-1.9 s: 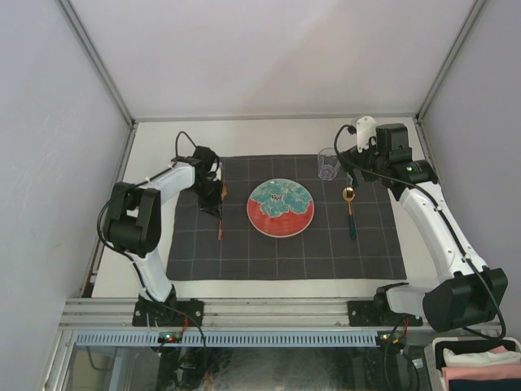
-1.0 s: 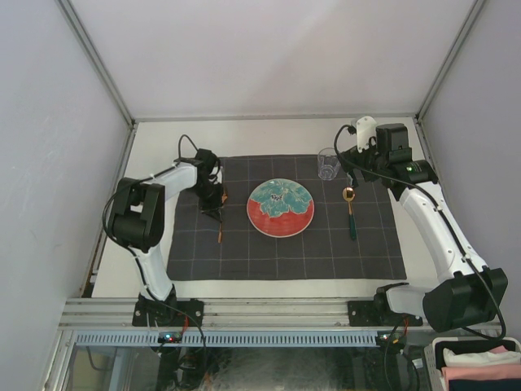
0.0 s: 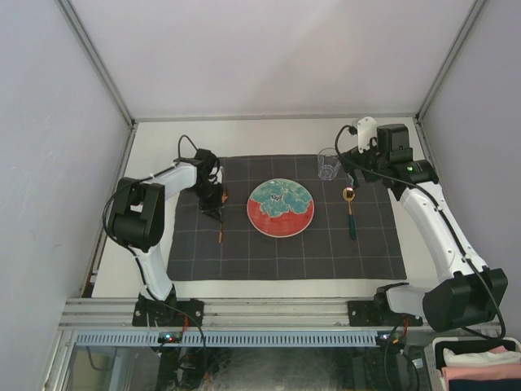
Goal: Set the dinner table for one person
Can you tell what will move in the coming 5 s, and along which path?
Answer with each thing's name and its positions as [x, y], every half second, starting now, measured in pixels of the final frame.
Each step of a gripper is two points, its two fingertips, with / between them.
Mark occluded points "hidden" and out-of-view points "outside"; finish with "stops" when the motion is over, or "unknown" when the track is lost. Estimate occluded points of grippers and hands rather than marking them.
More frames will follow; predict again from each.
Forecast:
left gripper: [219, 222]/[223, 220] [217, 218]/[224, 215] [204, 197]/[215, 194] [160, 136]/[178, 134] [136, 133]/[161, 132] [149, 164]/[174, 164] [181, 206]/[201, 208] [198, 224]/[215, 227] [210, 217]/[225, 220] [216, 214]/[228, 216] [217, 217]/[227, 219]
right gripper: [355, 187]/[384, 178] [354, 191]/[384, 181] [354, 191]/[384, 182] [357, 179]/[390, 175] [364, 167]/[403, 167] [360, 170]/[398, 171] [352, 176]/[387, 176] [350, 185]/[383, 182] [355, 185]/[389, 183] stops

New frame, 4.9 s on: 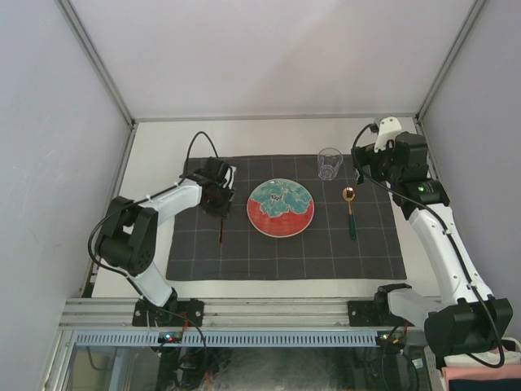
left gripper: [217, 217]/[227, 218] [217, 218]/[226, 220] [218, 219]/[225, 221] [218, 220]/[225, 222] [219, 220]/[225, 222] [219, 220]/[224, 222] [221, 218]/[224, 220] [220, 212]/[223, 214] [216, 212]/[220, 213] [211, 220]/[215, 220] [212, 222]/[216, 222]
right gripper: [358, 184]/[392, 182] [358, 183]/[392, 181] [358, 184]/[392, 181] [358, 184]/[392, 182] [358, 186]/[392, 182] [358, 186]/[392, 182] [358, 187]/[392, 183] [358, 189]/[391, 185] [356, 191]/[389, 185] [352, 195]/[383, 186] [352, 195]/[383, 186]

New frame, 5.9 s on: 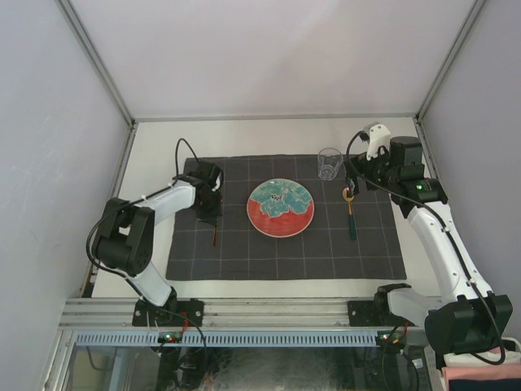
left gripper: [214, 224]/[218, 224] [214, 224]/[218, 224] [214, 224]/[218, 224] [213, 224]/[218, 224] [212, 224]/[219, 224] [211, 223]/[220, 223] [203, 201]/[214, 200] [185, 165]/[200, 164] [153, 145]/[176, 143] [131, 144]/[158, 141] [99, 177]/[144, 162]
right gripper: [353, 195]/[384, 186] [354, 195]/[385, 186] [354, 195]/[385, 186] [354, 195]/[385, 186] [354, 196]/[385, 187] [354, 198]/[385, 188] [353, 199]/[385, 189] [353, 199]/[385, 191] [372, 187]/[409, 183] [381, 186]/[421, 185] [383, 201]/[426, 207]

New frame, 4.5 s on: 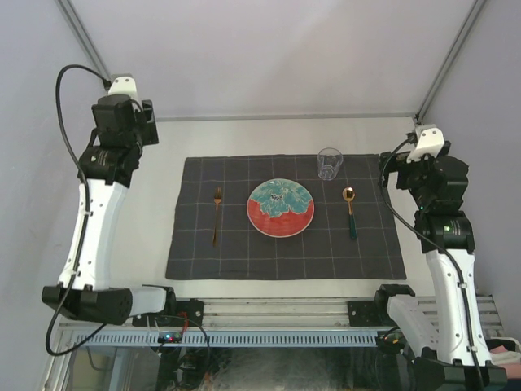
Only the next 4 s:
left gripper: [129, 144]/[156, 141] [96, 179]/[143, 164] [99, 213]/[149, 194] [119, 231]/[165, 217] [126, 235]/[170, 222] stops
right gripper: [382, 186]/[422, 186] [383, 202]/[426, 209] [377, 235]/[422, 231] [370, 247]/[412, 241] [360, 250]/[399, 240] [360, 242]/[400, 238] [362, 239]/[402, 237] stops

